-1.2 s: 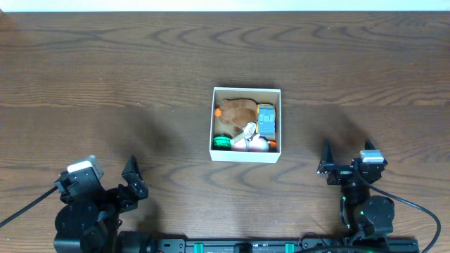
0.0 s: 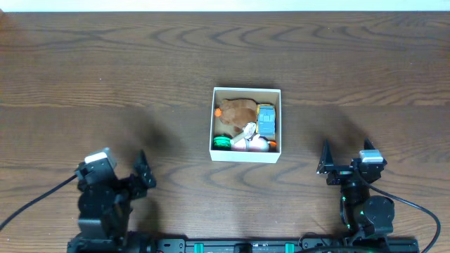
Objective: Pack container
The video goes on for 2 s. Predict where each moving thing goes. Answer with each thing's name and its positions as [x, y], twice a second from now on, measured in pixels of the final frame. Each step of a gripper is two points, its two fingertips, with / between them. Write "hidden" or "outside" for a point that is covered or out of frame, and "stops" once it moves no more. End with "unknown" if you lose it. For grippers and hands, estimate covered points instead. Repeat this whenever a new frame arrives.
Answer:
robot's left gripper: [104, 163]/[141, 152] [110, 147]/[145, 138] stops

